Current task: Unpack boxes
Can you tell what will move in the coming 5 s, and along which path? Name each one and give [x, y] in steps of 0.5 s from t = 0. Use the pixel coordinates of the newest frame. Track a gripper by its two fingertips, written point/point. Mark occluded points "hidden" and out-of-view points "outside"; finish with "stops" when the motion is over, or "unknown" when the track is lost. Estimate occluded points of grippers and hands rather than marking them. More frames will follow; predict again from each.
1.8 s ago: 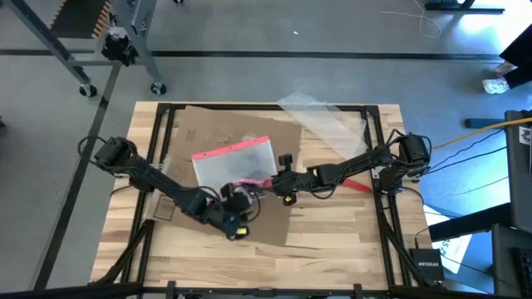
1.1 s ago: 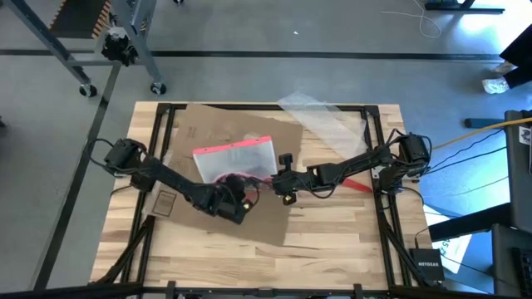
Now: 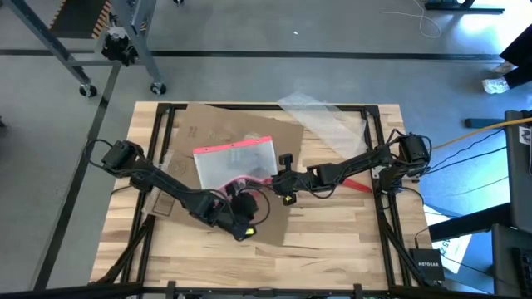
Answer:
translucent zipper pouch with pink trim: [236, 165] [236, 164] [236, 164] [238, 162] [240, 159] [241, 159] [241, 159] [241, 159] [242, 159] [245, 163] [251, 163]
dark calculator: [247, 164] [247, 164] [247, 164] [249, 162] [251, 160] [251, 160] [251, 160] [251, 160] [252, 160] [255, 161] [260, 161]
robot's left gripper: [256, 202]/[258, 208] [259, 193]/[261, 198] [255, 181]/[257, 186] [256, 180]/[258, 184] [260, 191]/[263, 195] [264, 182]/[270, 188] [268, 179]/[269, 180] [252, 183]/[252, 183] [234, 188]/[234, 188] [225, 189]/[225, 189] [216, 193]/[216, 193]
robot's right gripper: [272, 178]/[272, 178] [272, 178]/[272, 178] [272, 177]/[272, 177] [272, 178]/[272, 178] [272, 177]/[272, 177] [272, 177]/[272, 177] [272, 177]/[272, 177] [273, 175]/[273, 175] [276, 175]/[276, 175] [282, 171]/[282, 171] [293, 162]/[293, 162]

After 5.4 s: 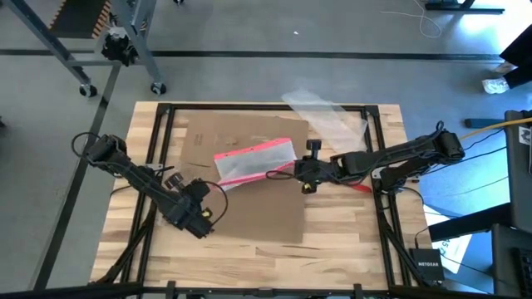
translucent zipper pouch with pink trim: [256, 164] [247, 165] [240, 168] [239, 169] [240, 171] [242, 171] [244, 170] [242, 172] stops
dark calculator: [265, 161] [257, 164] [252, 166] stops
robot's left gripper: [195, 191]/[195, 191] [192, 183]/[192, 183] [200, 186]/[203, 191] [213, 162]/[219, 171] [216, 184]/[218, 190] [215, 175]/[217, 182] [212, 197]/[213, 204] [214, 210]/[215, 217] [223, 221]/[224, 228] [227, 168]/[228, 172] [216, 160]/[216, 160]
robot's right gripper: [296, 160]/[296, 160] [281, 171]/[281, 171] [275, 176]/[276, 169] [273, 171]/[276, 159] [257, 186]/[259, 178] [258, 184]/[260, 176] [287, 195]/[289, 187] [291, 185]/[293, 177] [290, 172]/[292, 165] [288, 163]/[289, 155] [301, 153]/[301, 152]

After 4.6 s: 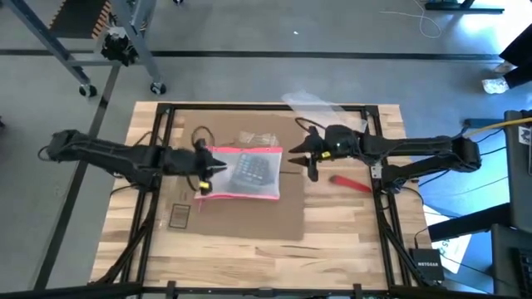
robot's left gripper: [227, 166]/[227, 169] [215, 160]/[215, 160] [212, 160]/[212, 160] [209, 160]/[209, 160] stops
robot's right gripper: [289, 161]/[289, 154] [304, 152]/[304, 151] [317, 149]/[317, 148] [323, 158]/[323, 157] [331, 155]/[332, 154] stops

